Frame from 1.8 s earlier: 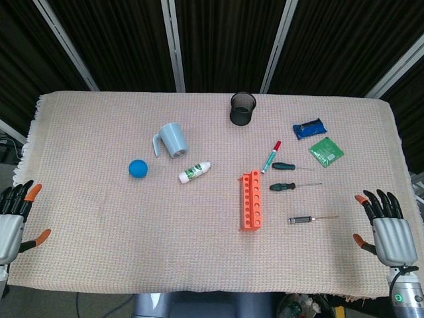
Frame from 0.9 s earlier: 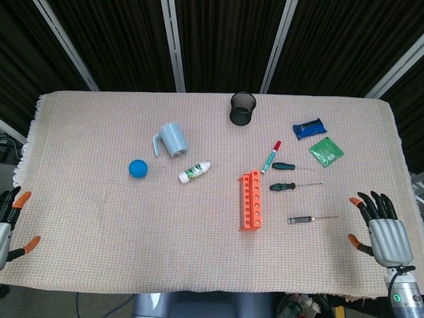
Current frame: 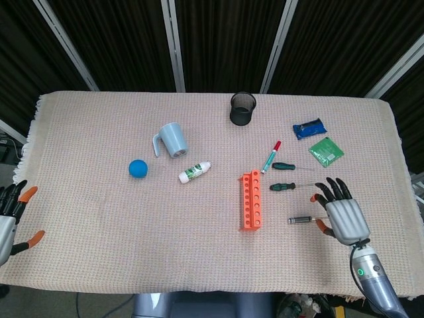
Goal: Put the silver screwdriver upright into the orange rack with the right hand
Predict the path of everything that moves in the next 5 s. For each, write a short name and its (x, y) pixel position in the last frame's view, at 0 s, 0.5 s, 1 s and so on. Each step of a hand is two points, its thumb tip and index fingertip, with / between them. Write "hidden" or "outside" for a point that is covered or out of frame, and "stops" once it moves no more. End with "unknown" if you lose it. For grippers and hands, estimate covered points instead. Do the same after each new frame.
silver screwdriver: (309, 219) (309, 219) (309, 219) (309, 219) (309, 219) (309, 219) (301, 213) (289, 204) (280, 199) (275, 200) (270, 203)
left robot hand: (44, 231)/(36, 187) (48, 228)/(43, 185) (52, 226)/(47, 183) (53, 226)/(49, 183) (53, 227)/(49, 183) (54, 227)/(50, 183) (54, 227)/(50, 183) (57, 227)/(54, 184) stops
right robot hand: (317, 221)/(311, 200) (301, 219)/(295, 202) (291, 218)/(285, 205) (290, 220)/(285, 207) (290, 221)/(284, 209) (290, 221)/(285, 212) (288, 222)/(284, 214) (282, 210)/(283, 202) (278, 201)/(282, 192) (275, 200)/(280, 190) (271, 203)/(274, 193)

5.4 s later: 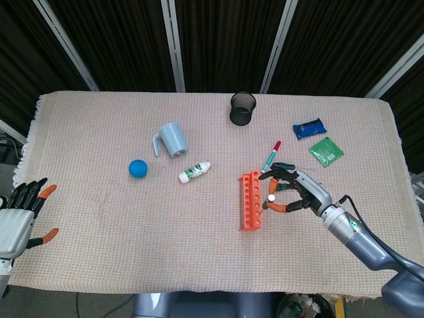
silver screwdriver: (267, 203) (265, 204) (262, 206) (259, 209) (259, 210) (258, 211) (257, 211) (257, 211) (261, 209) stops
right robot hand: (267, 203)/(271, 193) (266, 204)/(269, 194) (262, 207)/(265, 197) (258, 211)/(261, 201) (257, 213)/(260, 203) (257, 214)/(259, 204) (256, 214)/(258, 205) (256, 214)/(258, 204) (258, 212)/(262, 202) (262, 215)/(262, 199) (269, 216)/(263, 188)

